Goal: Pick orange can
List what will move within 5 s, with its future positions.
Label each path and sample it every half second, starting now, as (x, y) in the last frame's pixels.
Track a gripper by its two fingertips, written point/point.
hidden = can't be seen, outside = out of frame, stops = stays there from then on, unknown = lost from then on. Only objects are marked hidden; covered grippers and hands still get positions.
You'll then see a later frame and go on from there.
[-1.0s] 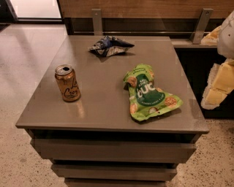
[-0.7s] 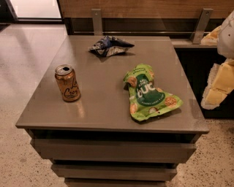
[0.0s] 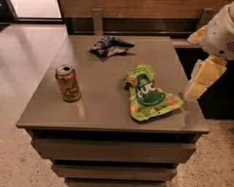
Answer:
robot gripper: (188, 98)/(188, 40) (163, 91)/(166, 41) (148, 88)/(150, 43) (140, 88)/(140, 41) (120, 89)/(116, 42) (104, 91)/(97, 44) (100, 92)/(93, 45) (91, 94)/(82, 49) (83, 96)/(75, 53) (76, 97)/(69, 56) (70, 95)/(63, 60)

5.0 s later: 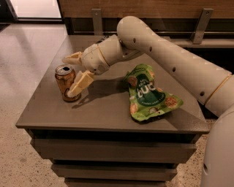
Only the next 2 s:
orange LaCroix can: (68, 83) (66, 80) (65, 80) (66, 74) (66, 62)
robot gripper: (70, 95)/(63, 60) (64, 89)/(63, 68) (63, 88)/(63, 69) (64, 83)/(63, 62) (65, 71)/(64, 49)

